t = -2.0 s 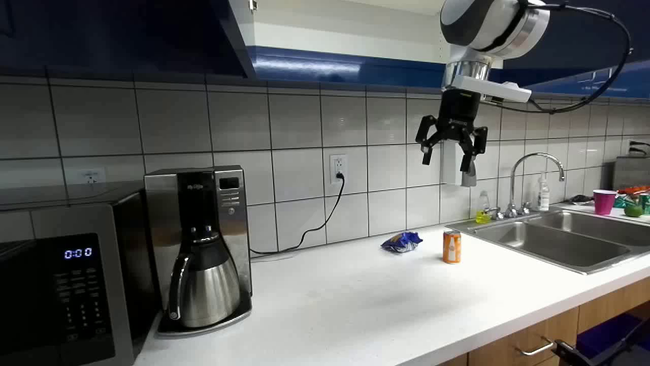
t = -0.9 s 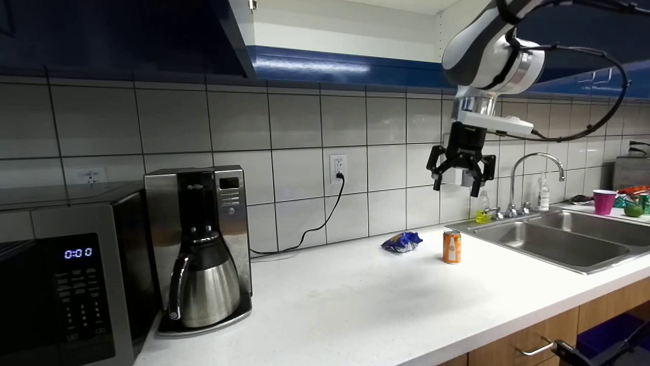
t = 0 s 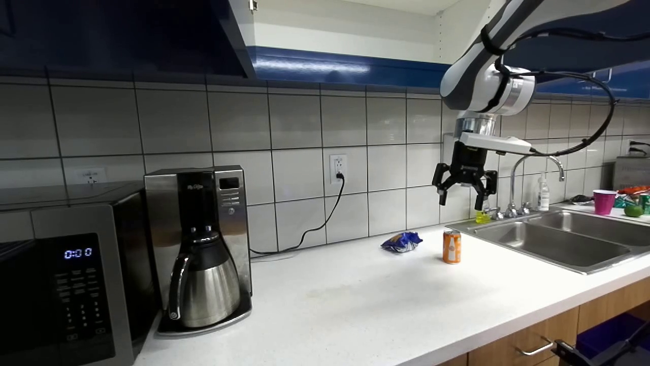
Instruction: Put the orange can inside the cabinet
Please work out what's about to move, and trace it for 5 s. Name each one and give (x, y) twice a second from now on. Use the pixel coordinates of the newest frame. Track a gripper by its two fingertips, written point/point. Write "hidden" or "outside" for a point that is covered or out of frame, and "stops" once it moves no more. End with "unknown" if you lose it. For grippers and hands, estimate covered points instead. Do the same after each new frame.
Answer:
gripper: (477, 210)/(444, 206) (479, 217)/(448, 214) (486, 222)/(455, 219) (485, 223)/(455, 221) (485, 223)/(455, 221) (484, 225)/(454, 223) (485, 231)/(456, 230) (486, 235)/(457, 235) (485, 243)/(457, 244) (482, 243)/(454, 245) (478, 243)/(451, 244)

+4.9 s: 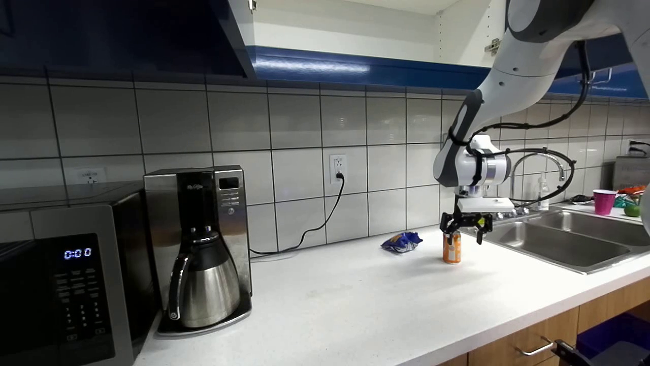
gripper: (478, 243)/(452, 244) (476, 244)/(450, 245) (474, 243)/(448, 245) (470, 243)/(444, 245) (467, 244)/(442, 246) (466, 244)/(440, 245) (462, 244)/(439, 246) (458, 246)/(441, 247) (456, 246)/(439, 247) (454, 245)/(437, 245) (453, 238)/(436, 239)

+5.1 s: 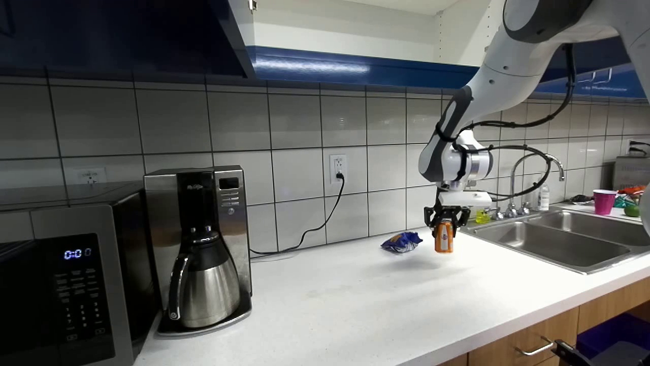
orange can: (444, 236) (441, 228) (436, 221) (437, 211) (440, 197) (439, 173) (428, 146) (419, 119) (410, 98) (406, 86) (401, 75)
gripper: (452, 236)/(435, 237) (449, 229)/(432, 230) (444, 221)/(427, 222) (444, 213)/(426, 214) (448, 200)/(430, 200) (447, 177)/(429, 177) (436, 150)/(418, 149) (426, 122)/(408, 121) (418, 102)/(400, 100) (408, 91)/(390, 89) (405, 80)/(386, 77)

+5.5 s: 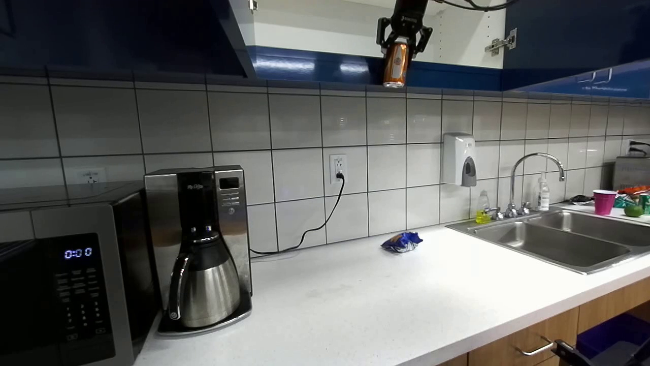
orange can: (397, 64) (395, 53) (394, 42) (392, 38) (389, 33) (386, 32) (379, 36) (374, 41) (371, 53) stops
gripper: (405, 68)/(386, 65) (405, 54)/(385, 51) (403, 46)/(383, 43) (401, 40)/(381, 37) (399, 35)/(379, 32) (395, 38)/(375, 35) (388, 40)/(368, 38) (383, 46)/(363, 43) (384, 60)/(357, 57) (386, 58)/(358, 55) (394, 61)/(367, 58)

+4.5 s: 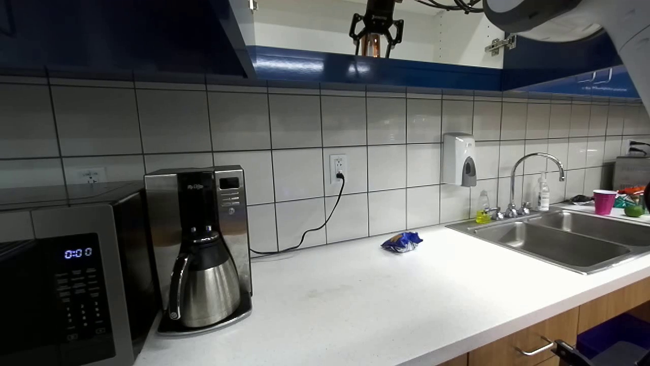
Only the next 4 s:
gripper: (386, 58)/(358, 55) (393, 60)/(366, 58) (398, 59)/(370, 56) (401, 56)/(374, 54) (410, 54)/(383, 52) (417, 57)/(390, 54) (433, 75)/(406, 71) (453, 118)/(427, 115) (463, 163)/(436, 162)

